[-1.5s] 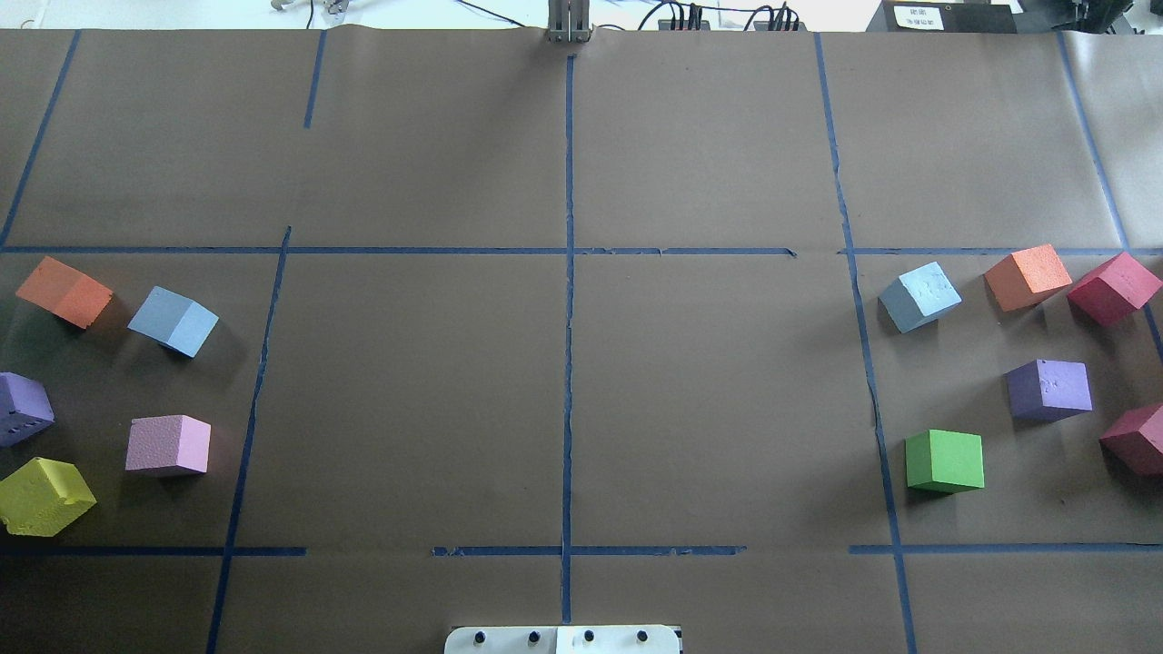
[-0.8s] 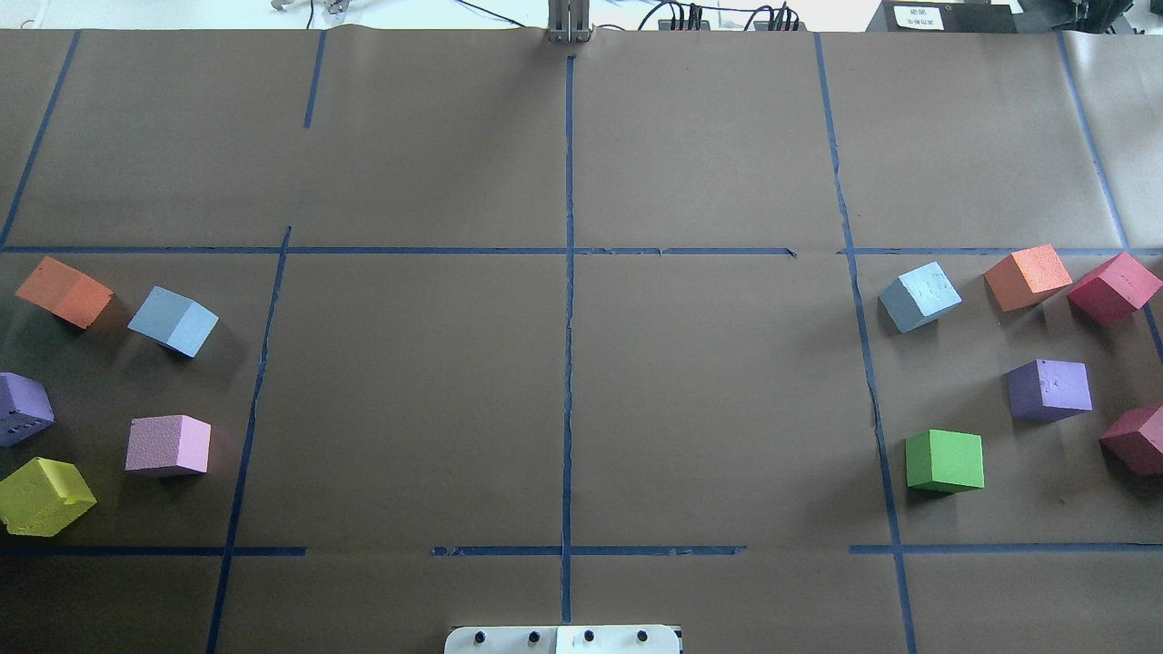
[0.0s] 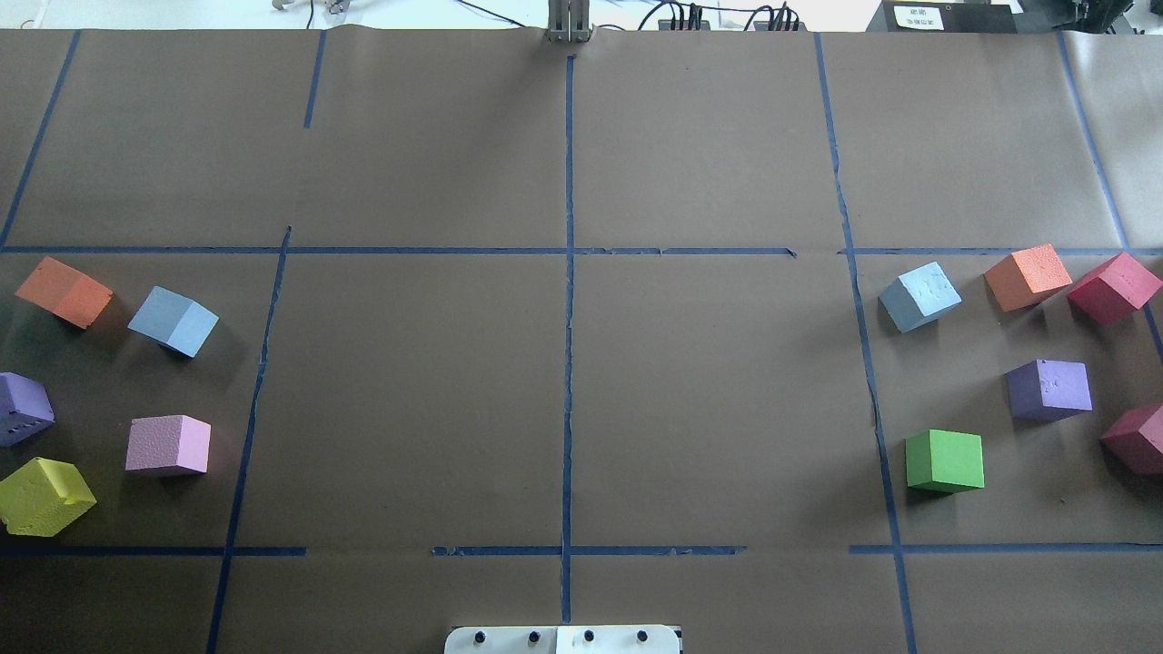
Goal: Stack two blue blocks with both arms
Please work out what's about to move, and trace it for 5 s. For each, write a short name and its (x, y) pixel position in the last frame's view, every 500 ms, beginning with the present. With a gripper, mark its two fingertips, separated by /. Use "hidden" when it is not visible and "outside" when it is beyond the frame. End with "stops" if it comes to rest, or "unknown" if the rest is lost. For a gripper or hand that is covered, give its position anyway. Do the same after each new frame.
light blue block: (919, 296) (919, 296) (919, 296) (919, 296) (919, 296) (918, 296) (918, 296) (815, 270) (682, 284) (580, 307) (569, 318)
robot's right gripper: outside (1089, 231)/(1148, 225) (966, 239)/(1027, 228) (923, 274)/(983, 257) (905, 296)/(963, 276) (900, 308)/(953, 288) (905, 303)/(941, 290) (786, 270)/(823, 265) (603, 276)/(642, 283) (565, 307)/(600, 313) (554, 323)/(592, 326)

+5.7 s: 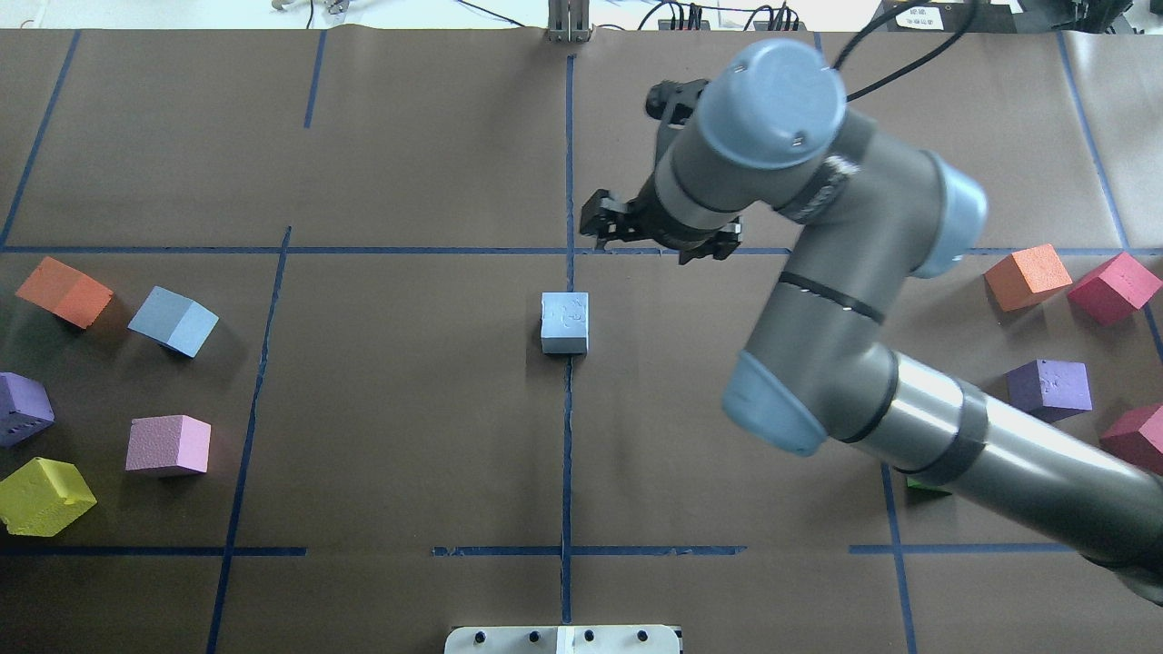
light blue block: (173, 322) (173, 322) (173, 322) (173, 322) (173, 322) (179, 319) (253, 286) (357, 260) (486, 286) (547, 304) (554, 305)
robot's left gripper: outside (43, 243)/(94, 271) (111, 266)/(163, 293) (134, 287)/(187, 313) (144, 303)/(196, 328) (162, 321)/(198, 341) (220, 292)/(253, 304) (373, 268)/(413, 272) (495, 290)/(537, 293) (531, 315)/(571, 320) (536, 315)/(577, 319)
robot's right gripper: (608, 242)/(683, 255) (776, 202)/(852, 212) (804, 209)/(879, 216) (807, 212)/(880, 218) (810, 215)/(883, 221) (814, 218)/(887, 224) (833, 210)/(906, 214) (870, 196)/(946, 200) (899, 203)/(975, 206) (905, 210)/(982, 212) (908, 213)/(985, 216)

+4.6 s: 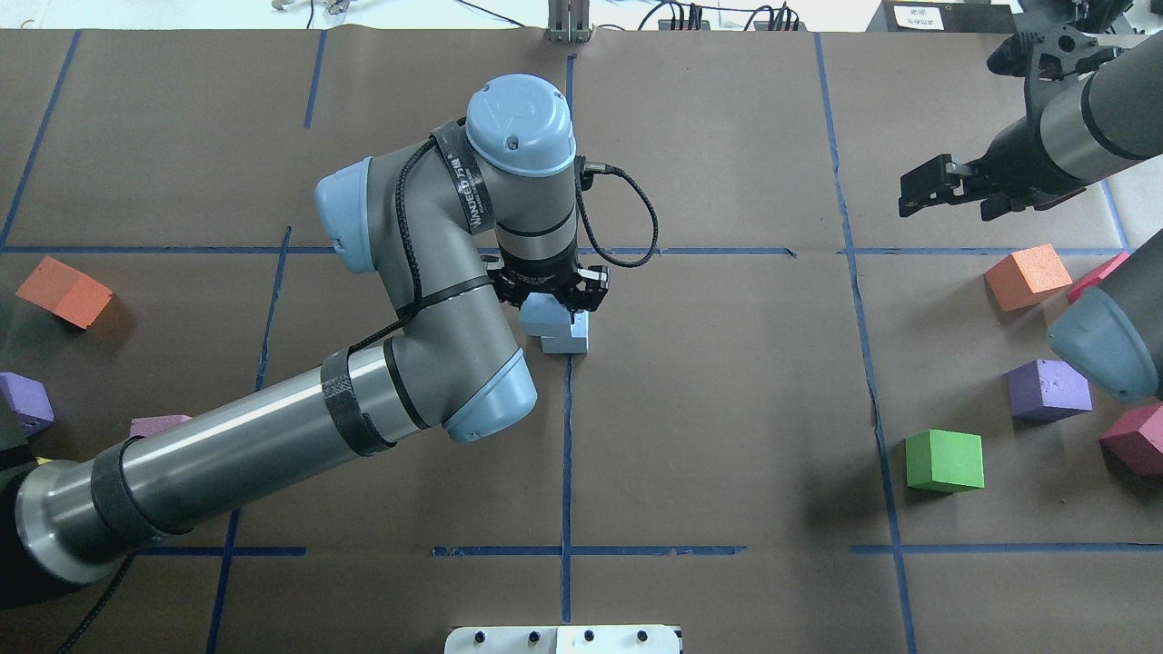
robot's left gripper: (532, 316)/(572, 321) (538, 314)/(577, 319) (542, 312)/(582, 317) (547, 312)/(586, 317) (546, 313)/(585, 318) (542, 314)/(582, 319) (530, 291)/(603, 299) (391, 202)/(475, 206) (93, 159)/(173, 181) outside outside
robot's right gripper: (906, 210)/(983, 213) (909, 214)/(985, 217) (909, 215)/(986, 218) (910, 216)/(987, 220) (910, 217)/(986, 221) (911, 218)/(987, 221) (909, 218)/(983, 221) (949, 190)/(1020, 195) (1105, 150)/outside outside outside

